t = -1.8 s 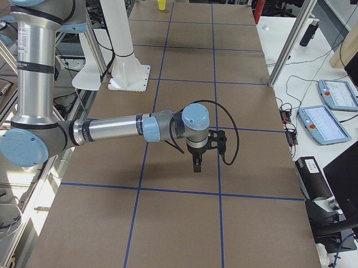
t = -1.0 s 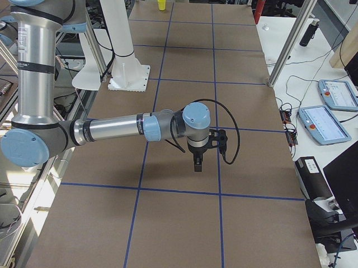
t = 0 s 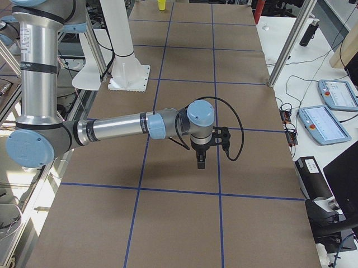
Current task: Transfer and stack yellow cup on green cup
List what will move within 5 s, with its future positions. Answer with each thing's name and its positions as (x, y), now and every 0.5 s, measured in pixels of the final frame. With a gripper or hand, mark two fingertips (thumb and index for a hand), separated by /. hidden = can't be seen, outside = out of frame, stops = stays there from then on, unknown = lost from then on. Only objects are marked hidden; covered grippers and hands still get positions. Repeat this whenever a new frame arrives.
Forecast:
person's hand: outside outside (350, 15)/(345, 12) (346, 15)/(341, 12) (343, 15)/(338, 11) (341, 16)/(336, 11) stops
robot's left gripper: outside outside outside (165, 2)/(173, 5) (163, 3)/(171, 5) (160, 6)/(169, 7) (158, 8)/(167, 10) (158, 6)/(166, 8) stops
robot's right gripper: (201, 147)/(201, 166) (199, 149)/(197, 168) (197, 151)/(195, 170) (197, 151)/(195, 170) (197, 150)/(195, 168) (196, 150)/(194, 168) stops

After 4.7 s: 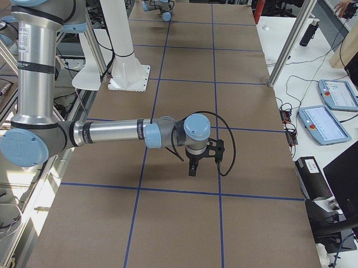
person's hand: (339, 16)/(334, 11) (339, 16)/(334, 11) (338, 16)/(333, 11) (338, 16)/(333, 11) (338, 16)/(333, 11) (339, 15)/(335, 10) (341, 13)/(337, 9) (343, 11)/(339, 7) (347, 10)/(343, 6) (351, 10)/(348, 5) outside
robot's left gripper: (158, 5)/(166, 6) (158, 5)/(166, 6) (157, 4)/(166, 5) (157, 4)/(166, 5) (157, 4)/(166, 5) (157, 5)/(165, 7) (157, 5)/(163, 6) (157, 1)/(163, 2) outside stops

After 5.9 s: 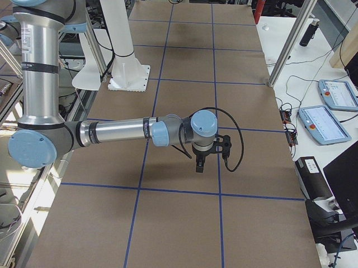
yellow cup: hidden hidden (210, 6) (219, 13) (218, 24) (213, 36) (206, 43) (198, 47) (191, 51) (187, 52) hidden
robot's left gripper: outside/(185, 1) (194, 1)/(199, 7) (207, 6)/(212, 12) (218, 14)/(221, 19) (220, 27)/(219, 31) (215, 39)/(211, 43) (209, 44)/(203, 46) (198, 51)/(191, 52) (190, 56)/(182, 56) (188, 60)/(180, 59) (190, 62)/(181, 62)
robot's right gripper: (203, 148)/(201, 167) (204, 149)/(203, 168) (207, 150)/(206, 169) (209, 149)/(208, 168) (212, 140)/(213, 158) (218, 119)/(218, 135) (218, 95)/(220, 109) (211, 72)/(215, 86) (203, 57)/(207, 71) (197, 54)/(201, 67) (196, 55)/(199, 68)

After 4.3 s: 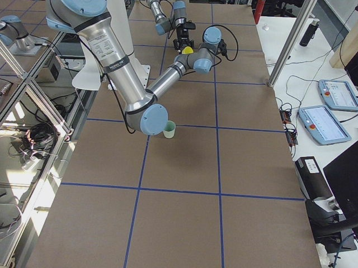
robot's left gripper: (188, 58)/(180, 58) (189, 61)/(180, 61) (190, 63)/(182, 63) (191, 63)/(182, 62) (191, 63)/(183, 62) stops
robot's right gripper: (199, 55)/(204, 68) (196, 55)/(200, 67) (195, 56)/(199, 68) (195, 57)/(198, 69) (193, 57)/(196, 69) (191, 58)/(193, 69) (190, 62)/(192, 68) (190, 63)/(191, 67) (190, 66)/(190, 67) stops

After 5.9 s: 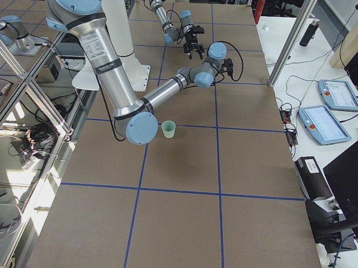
yellow cup: hidden hidden hidden (187, 108) (179, 112) (172, 116) (170, 119) (170, 120) (170, 122) (168, 127) (168, 127)
robot's left gripper: (204, 58)/(194, 58) (223, 36)/(217, 40) (227, 25)/(222, 30) (226, 21)/(221, 27) (225, 22)/(220, 28) (225, 22)/(220, 28) (225, 22)/(220, 28) (224, 22)/(220, 28) (224, 22)/(220, 28) (224, 22)/(220, 28) (223, 19)/(219, 25)
robot's right gripper: (211, 83)/(211, 84) (218, 98)/(218, 99) (206, 103)/(206, 104) (187, 113)/(187, 113) (177, 118)/(177, 118) (175, 120)/(175, 121) (174, 122)/(174, 123) (173, 123)/(173, 123) (173, 124)/(173, 125) (174, 122)/(174, 127) (179, 113)/(180, 126)

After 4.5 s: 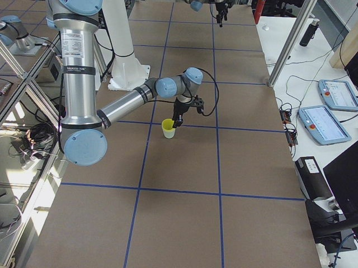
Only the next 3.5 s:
robot's left gripper: (224, 22)/(220, 28) (223, 18)/(219, 24) outside/(217, 5) outside outside outside outside outside
robot's right gripper: (174, 121)/(174, 127) (180, 114)/(181, 126) (193, 123)/(194, 137) (198, 135)/(201, 151) (201, 149)/(202, 166) (201, 159)/(202, 177) (205, 159)/(204, 178) (204, 161)/(203, 180)

